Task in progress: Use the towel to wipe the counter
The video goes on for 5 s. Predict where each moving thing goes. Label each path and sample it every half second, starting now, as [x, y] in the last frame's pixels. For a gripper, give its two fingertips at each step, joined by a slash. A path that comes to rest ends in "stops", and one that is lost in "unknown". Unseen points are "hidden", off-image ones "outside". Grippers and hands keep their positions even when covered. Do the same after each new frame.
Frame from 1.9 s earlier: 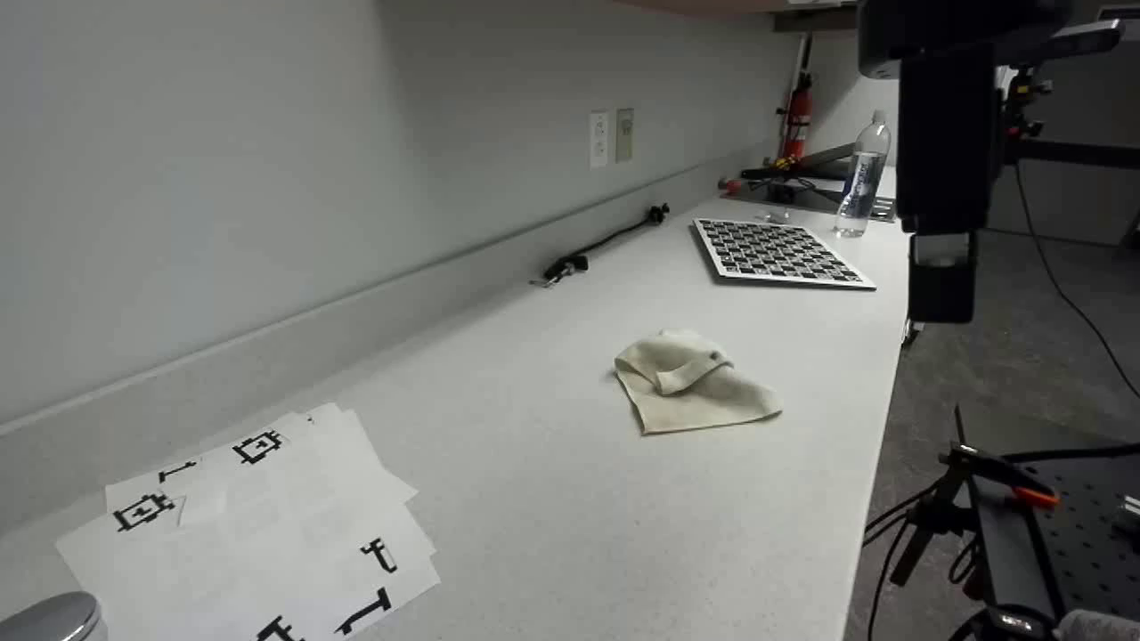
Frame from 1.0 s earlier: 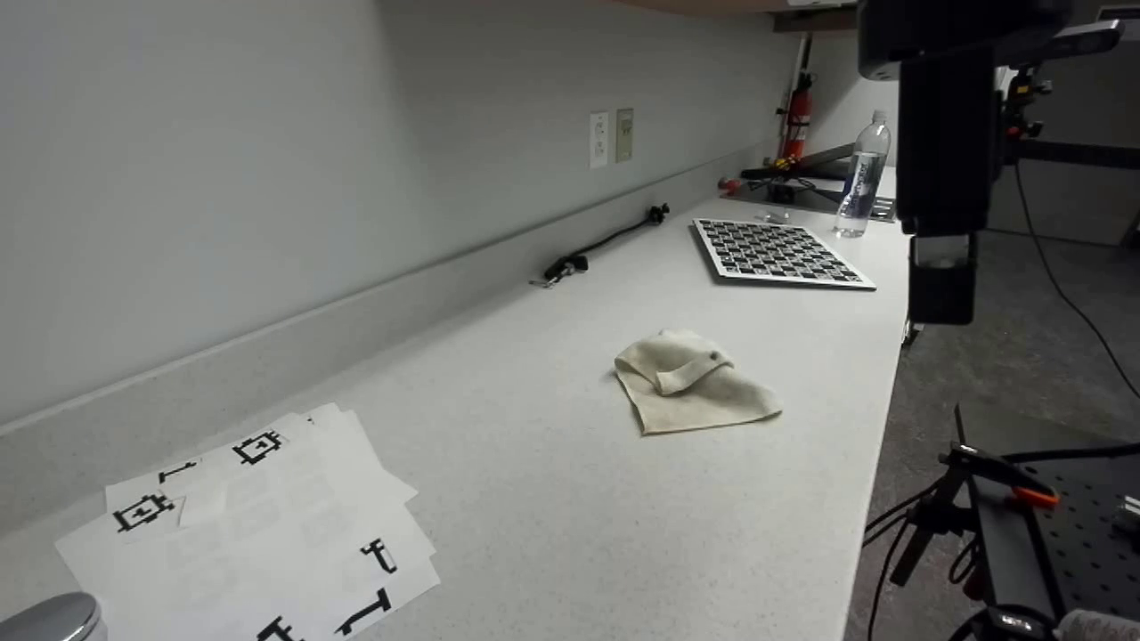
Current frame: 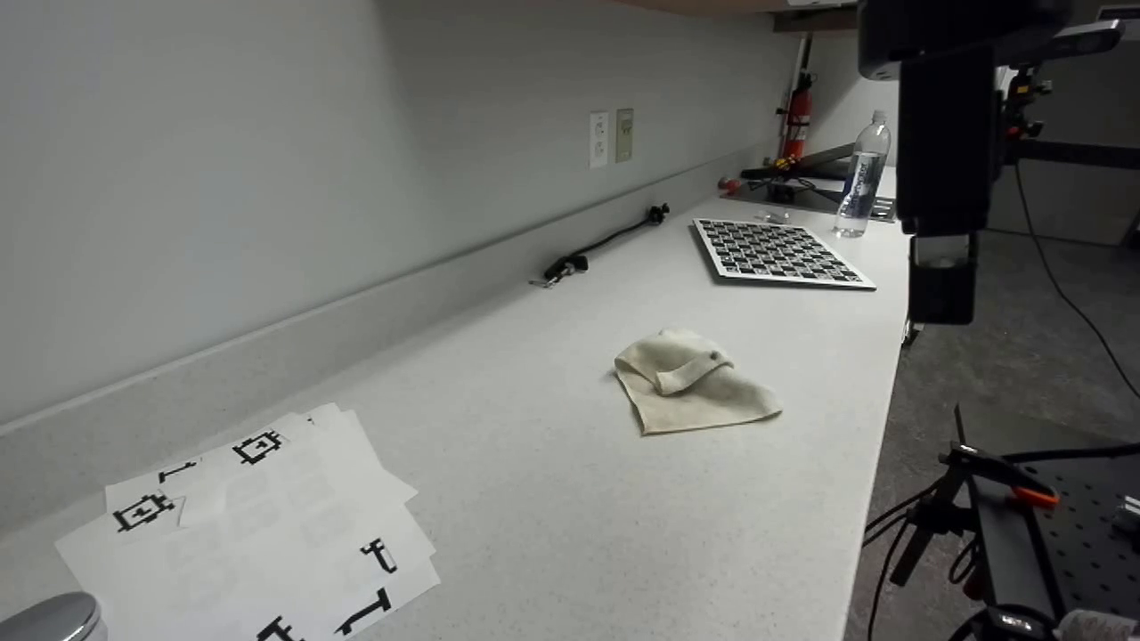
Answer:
black two-finger gripper: [940, 320]/[949, 290] [940, 320]/[949, 290] [940, 320]/[949, 290] [924, 312]/[940, 284] [864, 287]/[901, 264] [823, 290]/[866, 265] [782, 294]/[831, 267] [747, 302]/[800, 273] [734, 323]/[786, 293] [712, 354]/[757, 320] [701, 364]/[741, 327]

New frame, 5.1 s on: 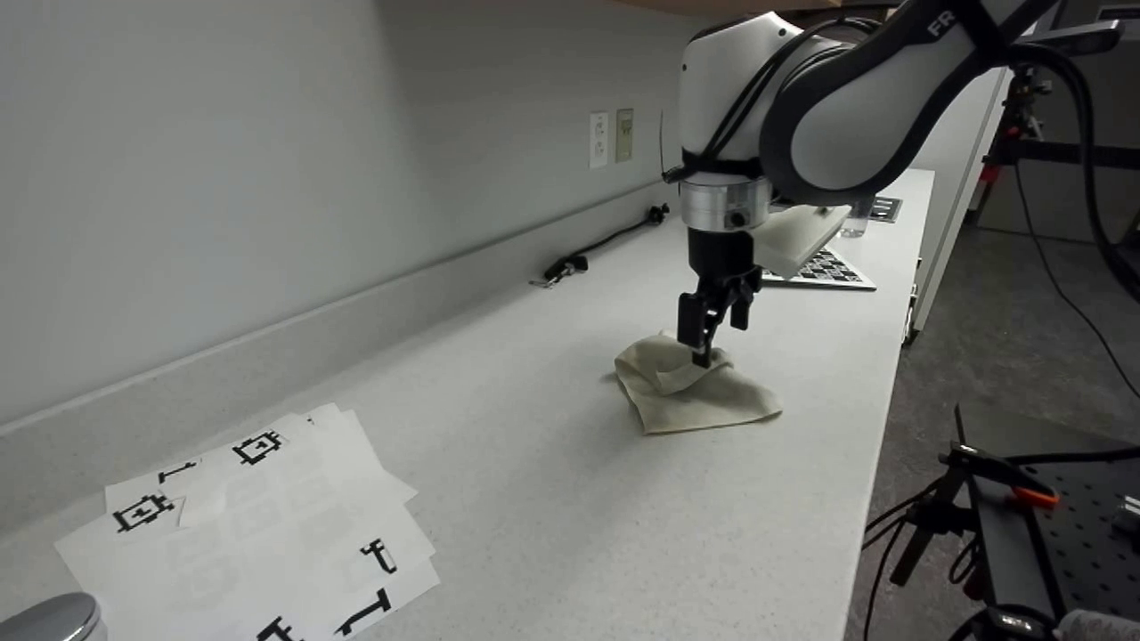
cream cloth towel: [691, 385] [691, 385] [691, 385] [688, 384] [675, 386] [652, 412] [633, 462] [659, 504] [652, 468] [625, 397] [615, 361]
black two-finger gripper: [700, 365]/[739, 328] [685, 366]/[722, 329] [681, 373]/[708, 342] [680, 375]/[692, 359] [664, 376]/[670, 369] [638, 402]/[643, 393] [617, 452]/[620, 441] [642, 497]/[642, 483] [636, 465]/[636, 452] [614, 384]/[616, 375] [607, 351]/[613, 345]

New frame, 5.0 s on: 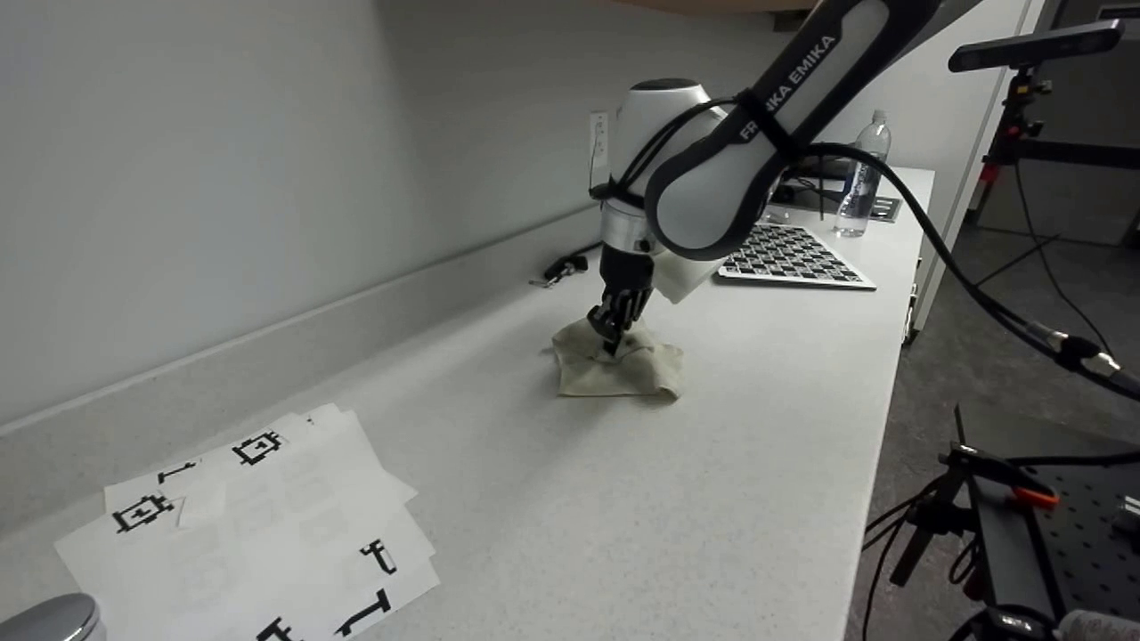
cream cloth towel: [615, 361] [606, 422] [612, 485] [664, 504] [661, 473] [653, 477] [646, 481] [646, 490] [661, 507] [622, 441] [599, 398]
black two-finger gripper: [607, 351]/[613, 345] [594, 411]/[599, 403] [596, 476]/[600, 464] [646, 493]/[646, 480] [643, 459]/[643, 448] [635, 465]/[636, 454] [627, 471]/[628, 459] [626, 481]/[628, 468] [641, 496]/[641, 482] [609, 426]/[613, 415] [592, 382]/[602, 367]

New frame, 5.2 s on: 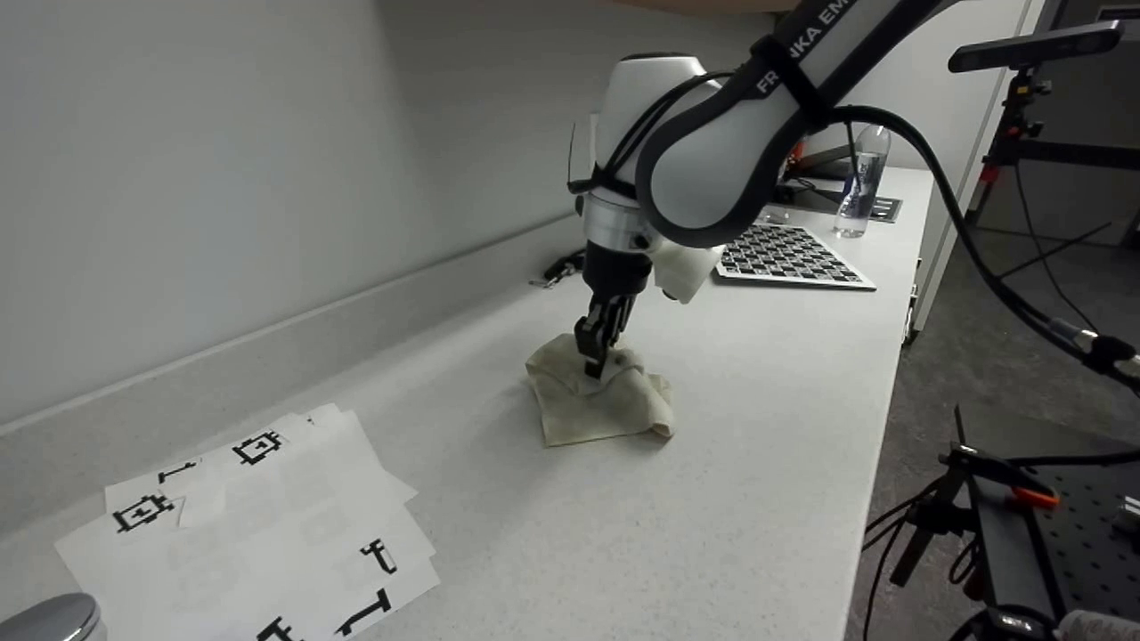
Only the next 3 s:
black two-finger gripper: [591, 376]/[604, 358] [612, 403]/[635, 364] [661, 414]/[680, 371] [715, 419]/[727, 376] [719, 405]/[729, 359] [723, 391]/[732, 342] [727, 381]/[734, 329]

